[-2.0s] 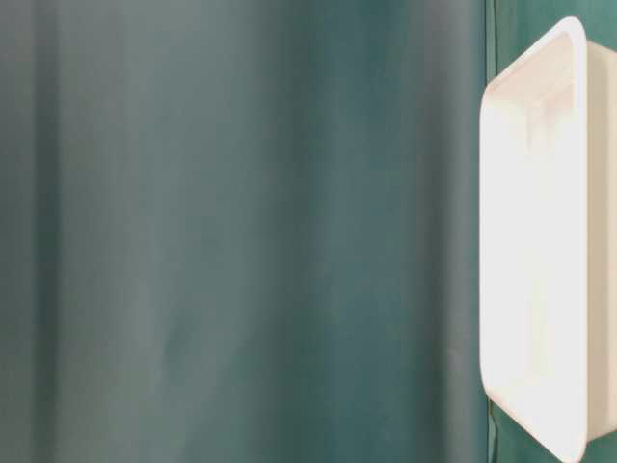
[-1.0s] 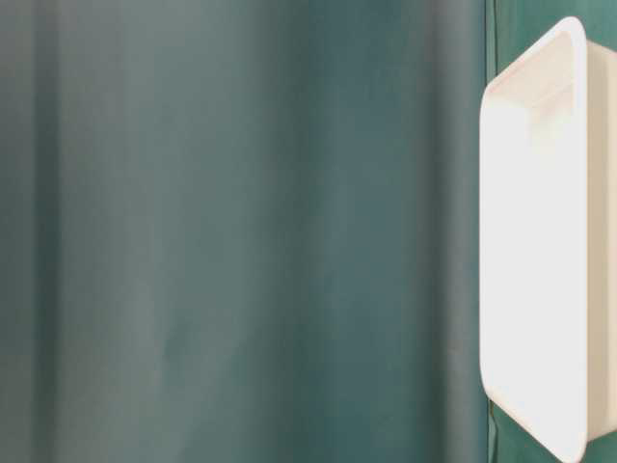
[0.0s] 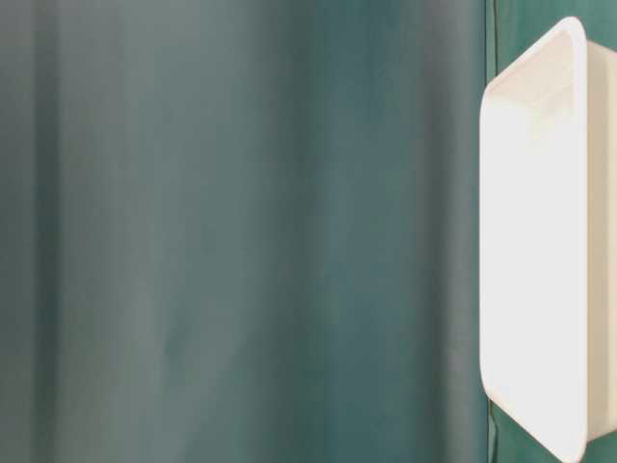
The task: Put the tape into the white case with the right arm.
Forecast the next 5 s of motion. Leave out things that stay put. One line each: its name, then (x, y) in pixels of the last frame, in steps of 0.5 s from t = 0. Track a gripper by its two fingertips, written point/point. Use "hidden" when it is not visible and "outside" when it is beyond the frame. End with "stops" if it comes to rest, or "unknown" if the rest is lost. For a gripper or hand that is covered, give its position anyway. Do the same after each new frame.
robot's right gripper: outside outside outside outside outside (585, 52)/(537, 111) outside outside outside outside outside

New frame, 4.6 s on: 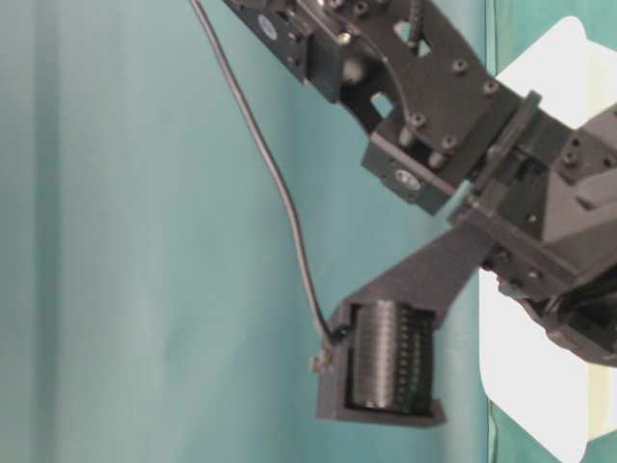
teal tape roll: hidden hidden hidden hidden hidden (580, 380) (481, 308) (474, 250) (515, 246) (538, 243) (539, 244)
robot's right gripper: outside outside outside outside outside (600, 391)/(592, 387) (501, 322)/(497, 319) (489, 267)/(486, 264) (497, 260)/(493, 256) (517, 262)/(490, 240) (477, 178)/(454, 165)

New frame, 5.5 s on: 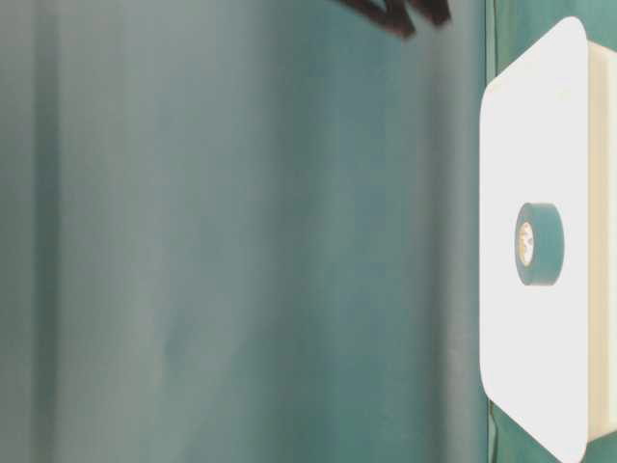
robot's right gripper: (436, 20)/(418, 27) outside outside outside outside outside outside outside outside outside outside

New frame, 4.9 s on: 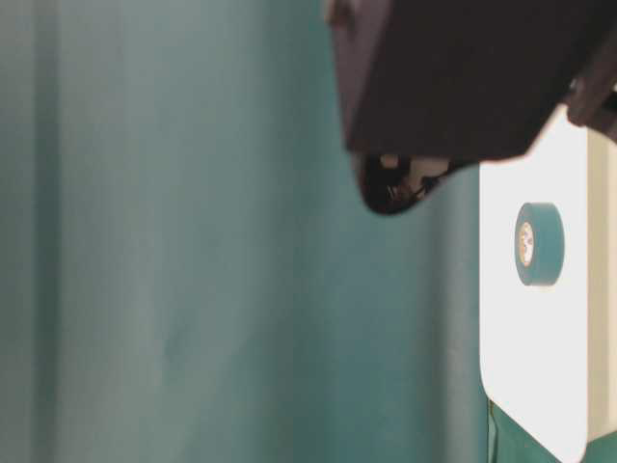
black tape roll: hidden hidden hidden hidden (596, 209) (546, 217) (503, 221) (516, 214) (537, 212) (558, 211) (564, 210)
robot's right gripper: outside outside outside outside outside (506, 220)/(501, 218) (481, 228)/(478, 226) (496, 214)/(492, 212) (517, 217)/(484, 201) (487, 108)/(456, 104) outside

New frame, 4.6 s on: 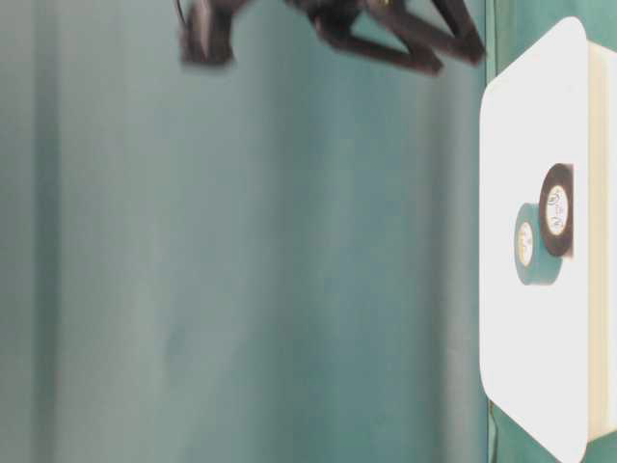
robot's right gripper: (475, 61)/(447, 64) outside outside outside outside (565, 25)/(541, 49) (584, 294)/(558, 292) (605, 461)/(576, 443) outside outside outside

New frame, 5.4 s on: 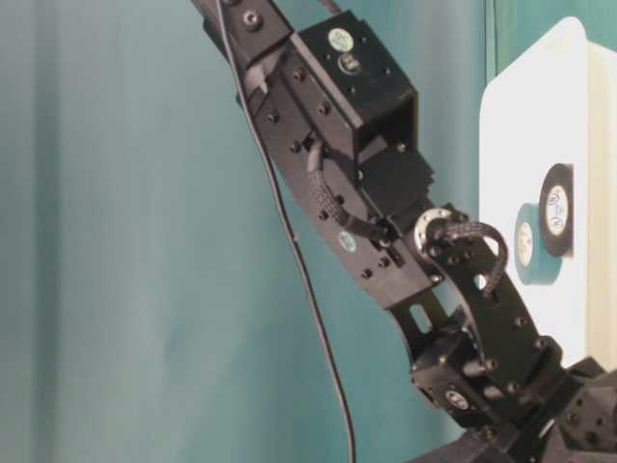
blue tape roll: hidden hidden hidden hidden hidden (464, 361) (463, 343) (477, 331) (533, 340) (550, 342) (550, 342)
robot's right gripper: outside outside outside outside outside (481, 384)/(476, 378) (478, 338)/(474, 333) (475, 343)/(469, 336) (488, 352)/(461, 319) (480, 184)/(454, 172) outside/(463, 14)

